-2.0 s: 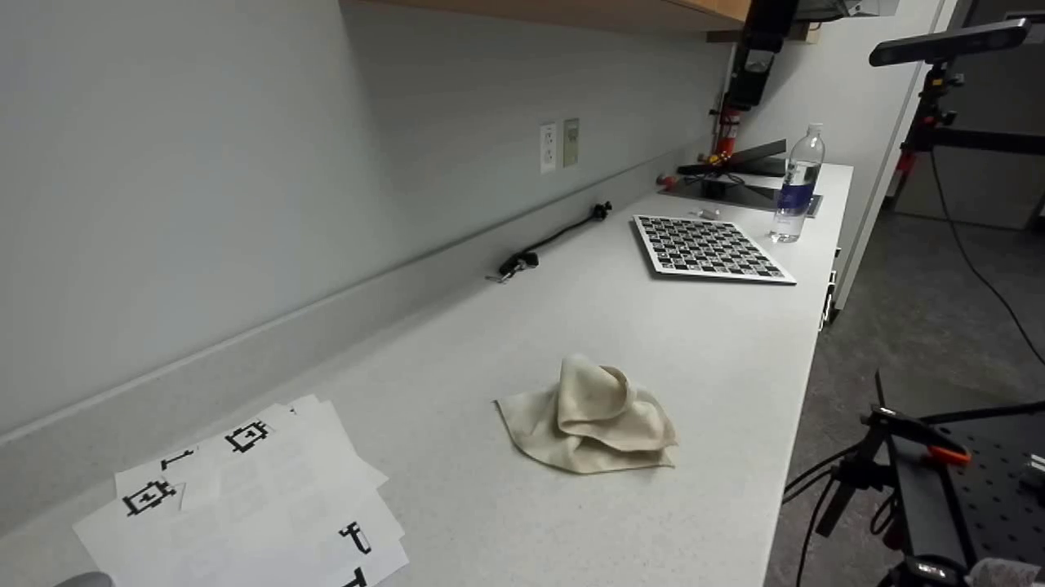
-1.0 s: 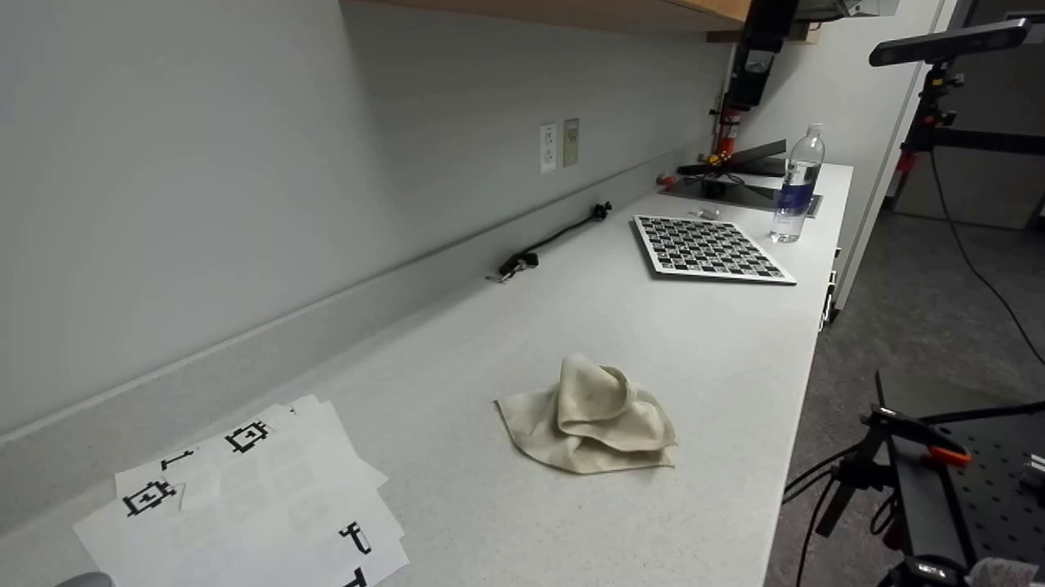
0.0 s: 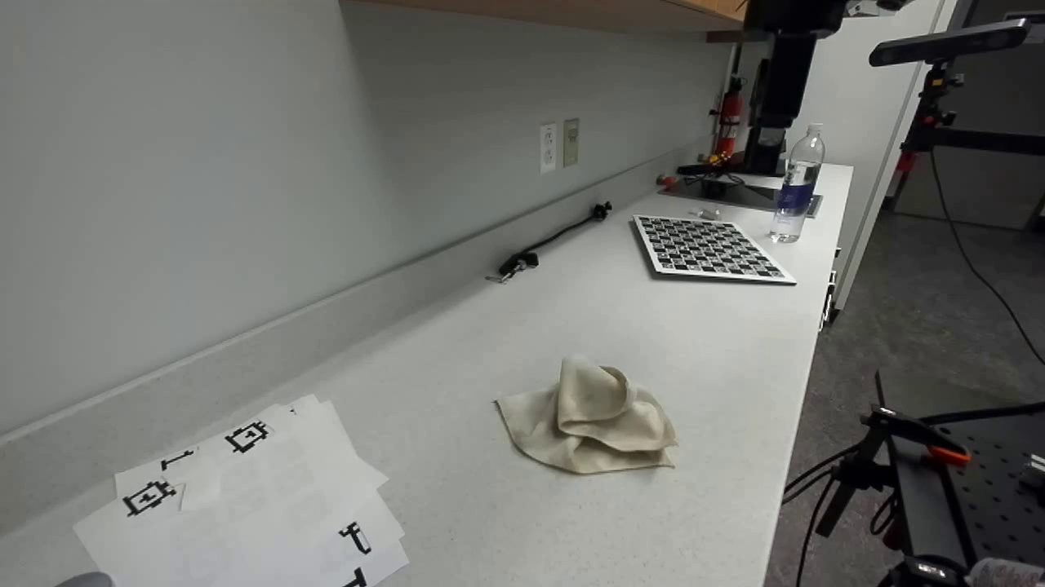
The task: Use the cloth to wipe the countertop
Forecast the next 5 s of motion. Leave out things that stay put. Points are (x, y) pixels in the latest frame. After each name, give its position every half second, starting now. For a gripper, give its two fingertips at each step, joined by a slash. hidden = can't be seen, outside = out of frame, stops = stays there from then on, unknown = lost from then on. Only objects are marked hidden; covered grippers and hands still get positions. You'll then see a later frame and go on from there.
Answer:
beige cloth: (589, 419) (589, 419) (589, 419) (589, 419) (589, 419) (589, 419) (589, 419) (587, 423) (585, 424) (582, 420) (575, 386)
gripper: (753, 164)/(759, 173) (723, 232)/(727, 260) (667, 274)/(665, 315) (658, 282)/(655, 325) (659, 288)/(655, 329) (635, 328)/(632, 370) (609, 363)/(605, 408) (591, 379)/(584, 424) (589, 380)/(581, 421) (580, 378)/(575, 395) (566, 348)/(565, 351)

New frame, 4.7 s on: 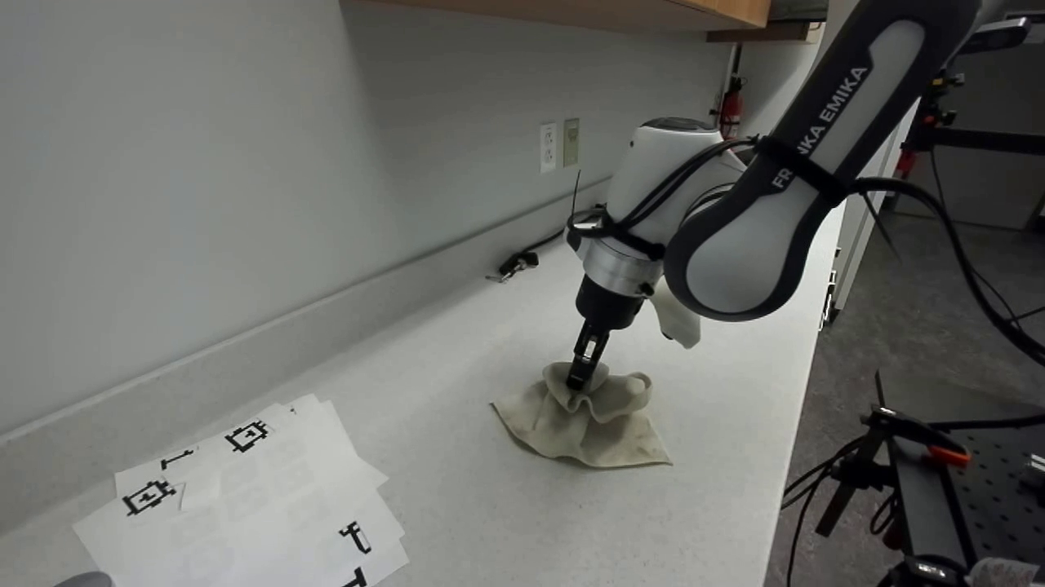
beige cloth: (581, 417) (572, 370) (563, 338) (565, 335) (571, 342) (577, 350) (586, 347) (600, 332) (595, 338) (570, 369) (522, 422)
gripper: (576, 377)/(574, 385) (561, 323)/(560, 325) (553, 278)/(552, 280) (559, 306)/(558, 308) (574, 312)/(573, 314) (585, 331)/(583, 332) (588, 336)/(586, 338) (610, 314)/(608, 315) (600, 326)/(598, 328) (567, 365)/(566, 367) (515, 418)/(514, 421)

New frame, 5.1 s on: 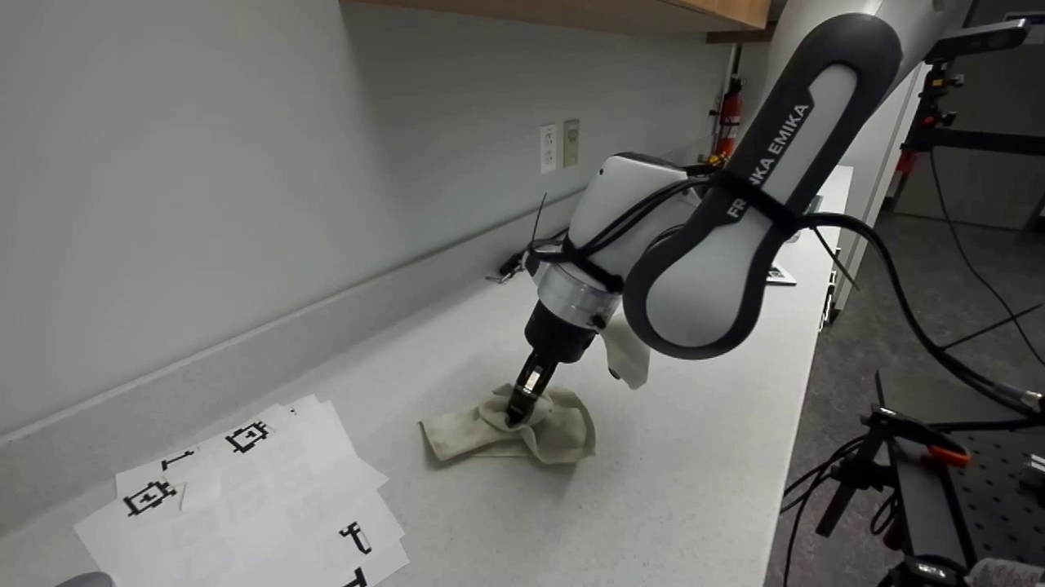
beige cloth: (516, 429) (553, 366) (561, 355) (555, 366) (552, 369) (551, 370) (569, 350) (577, 344) (562, 364) (515, 439) (496, 478)
gripper: (515, 416)/(513, 418) (549, 358)/(548, 360) (592, 323)/(591, 324) (566, 349)/(565, 351) (515, 421)/(514, 424) (533, 388)/(532, 390) (583, 319)/(581, 320) (593, 318)/(591, 319) (566, 352)/(565, 354) (514, 425)/(513, 428) (502, 453)/(501, 456)

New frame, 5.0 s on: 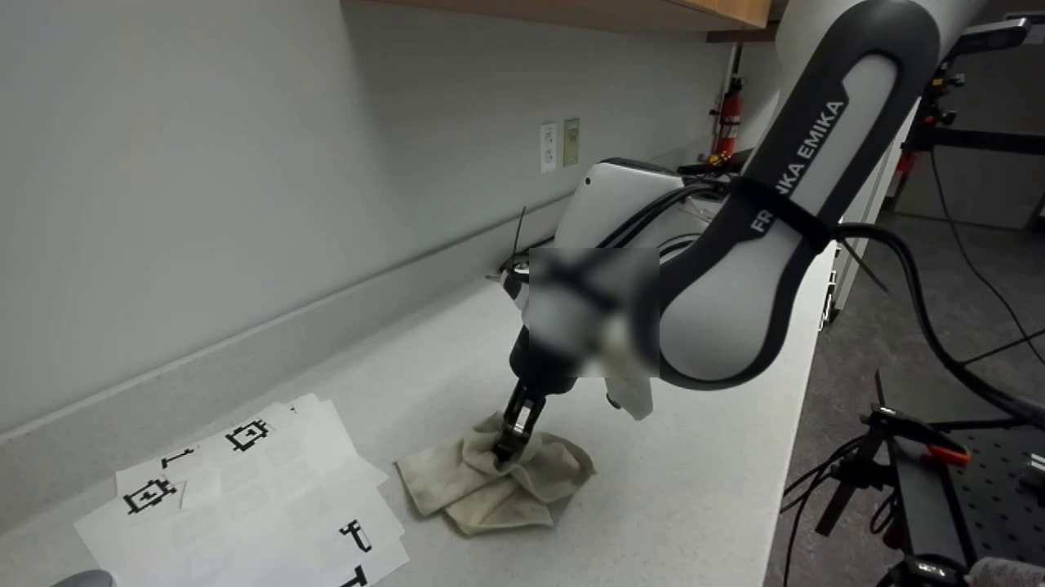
beige cloth: (496, 478) (555, 388) (594, 350) (581, 372) (544, 419) (554, 424) stops
gripper: (502, 453)/(501, 456) (559, 364)/(558, 366) (610, 327)/(609, 329) (586, 352)/(585, 354) (549, 403)/(548, 405) (562, 399)/(561, 401) (572, 386)/(571, 388) (570, 376)/(569, 379) (575, 350)/(570, 373) (580, 316)/(569, 358) (607, 292)/(600, 335)

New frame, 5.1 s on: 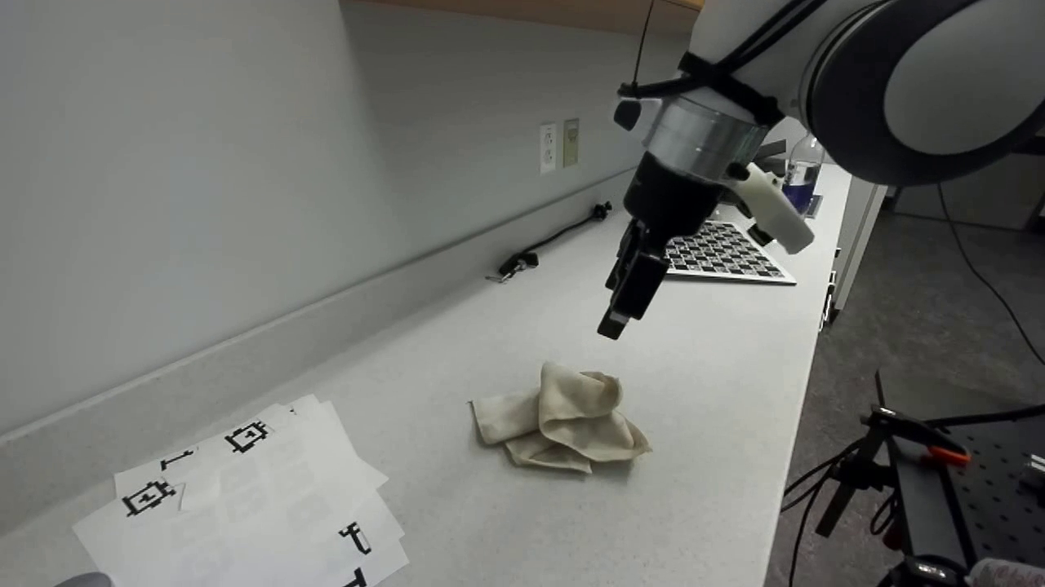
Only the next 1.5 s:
gripper: (613, 288)/(608, 331) (640, 250)/(643, 296) (648, 219)/(654, 265) (651, 219)/(658, 265)

